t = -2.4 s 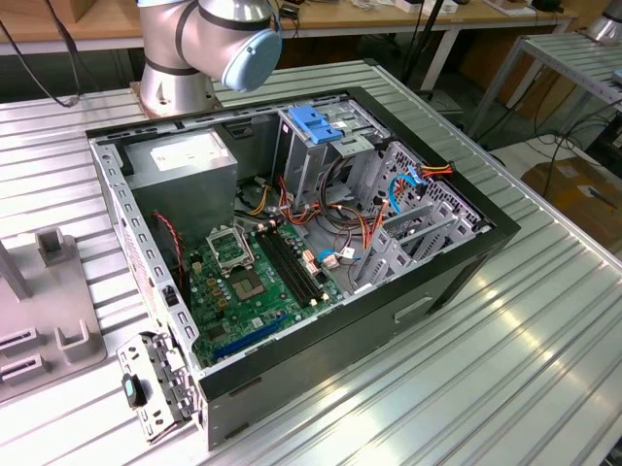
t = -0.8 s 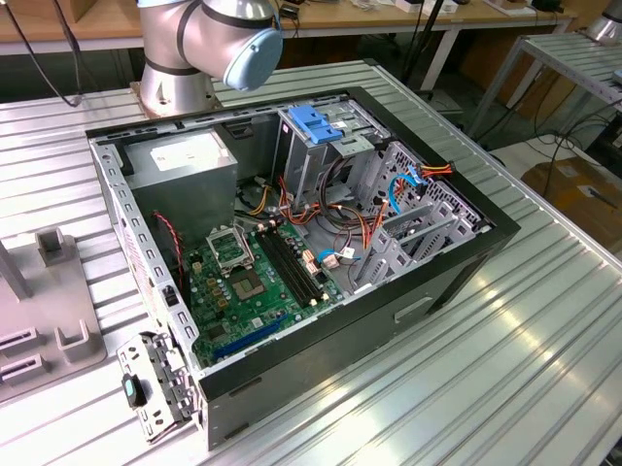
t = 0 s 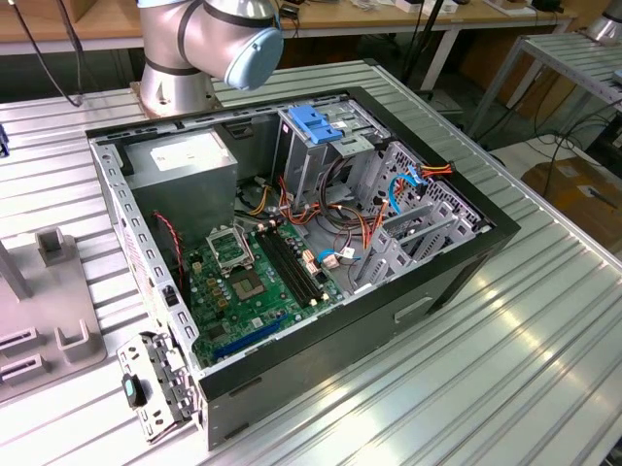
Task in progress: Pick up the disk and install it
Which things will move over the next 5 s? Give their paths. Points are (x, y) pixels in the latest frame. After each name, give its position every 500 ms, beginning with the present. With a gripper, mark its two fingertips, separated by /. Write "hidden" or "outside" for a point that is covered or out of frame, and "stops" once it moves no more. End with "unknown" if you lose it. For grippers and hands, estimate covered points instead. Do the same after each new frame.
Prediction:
hard disk in blue caddy: (3, 143) (7, 132) (11, 120) (16, 105) (17, 101) (18, 97) (20, 91) (25, 83) (30, 78) (37, 76) (43, 74)
gripper: outside outside outside outside outside outside outside outside outside outside (13, 14)/(16, 29)

